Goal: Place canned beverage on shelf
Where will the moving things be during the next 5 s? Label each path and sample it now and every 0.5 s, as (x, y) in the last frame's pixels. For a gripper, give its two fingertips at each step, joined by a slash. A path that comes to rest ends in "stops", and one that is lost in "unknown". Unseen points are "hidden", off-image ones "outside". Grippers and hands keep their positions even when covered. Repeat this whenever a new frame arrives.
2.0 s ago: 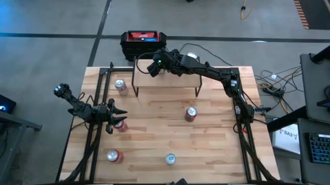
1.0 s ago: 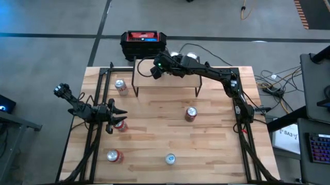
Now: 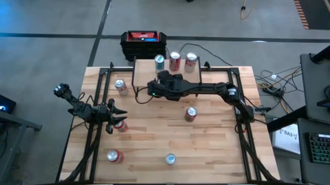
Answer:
robot's right gripper: (156, 78)/(169, 75) (155, 78)/(168, 75) (155, 76)/(168, 75) (156, 72)/(168, 71) (158, 71)/(166, 71) (161, 71)/(163, 71) (158, 72)/(164, 72) (156, 70)/(168, 69) (156, 66)/(168, 65) stops

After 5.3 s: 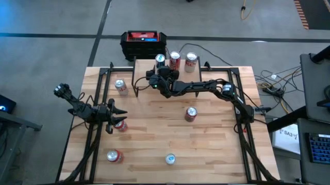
robot's right gripper: (156, 65)/(167, 65) (156, 65)/(167, 65) (158, 65)/(164, 65) (158, 64)/(165, 65) (158, 63)/(165, 63) (159, 62)/(166, 62) (158, 61)/(165, 62) (157, 61)/(165, 62) (156, 65)/(165, 65) (157, 78)/(167, 78) (168, 98)/(178, 96)

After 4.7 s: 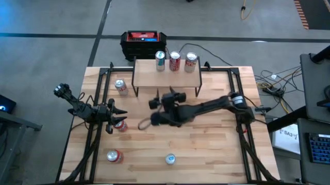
robot's right gripper: (159, 87)/(170, 85) (176, 105)/(186, 104) (181, 117)/(191, 116) (177, 117)/(187, 114) (176, 117)/(186, 114) (176, 120)/(185, 117) (175, 117)/(184, 112) (190, 114)/(200, 110) (171, 131)/(179, 125) (171, 120)/(178, 112) (197, 92)/(206, 86)

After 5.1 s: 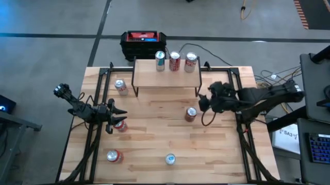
robot's left gripper: (127, 113)/(127, 117) (127, 113)/(127, 117) (125, 105)/(126, 108) (123, 103)/(123, 106) (125, 101)/(127, 105) (111, 95)/(115, 98) (115, 81)/(123, 87) (114, 77)/(122, 84) (116, 76)/(124, 83) (119, 79)/(127, 86) (115, 81)/(123, 87)
robot's right gripper: (198, 94)/(206, 89) (192, 102)/(197, 95) stops

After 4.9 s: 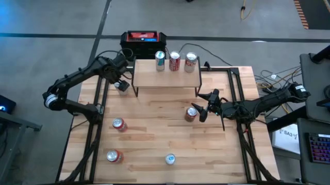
silver Diet Coke can: (122, 87) (122, 87) (122, 87) (123, 94) (123, 100) (132, 107) (151, 106) (165, 105) (168, 108) stops
robot's left gripper: (115, 81)/(123, 87) (115, 81)/(123, 86) (117, 83)/(125, 88) (114, 85)/(120, 89) (114, 91)/(120, 95) (124, 103)/(131, 108) (145, 98)/(150, 105) (164, 97)/(167, 106) (167, 100)/(169, 109) (168, 102)/(169, 111) (167, 100)/(169, 112)

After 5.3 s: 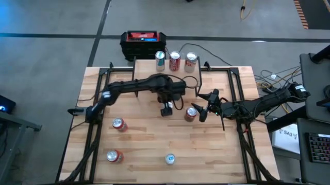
red soda can: (120, 125) (120, 125) (120, 125) (120, 125) (120, 125) (120, 125) (120, 125) (126, 123) (132, 115) (137, 106) (142, 97)
robot's left gripper: (165, 98)/(167, 110) (138, 97)/(145, 109) (116, 108)/(126, 117) (114, 116)/(125, 123) (115, 120)/(125, 127) (117, 118)/(126, 126) (117, 120)/(124, 125) (124, 117)/(130, 123) (135, 108)/(139, 116) (143, 99)/(145, 108) (144, 90)/(145, 99)

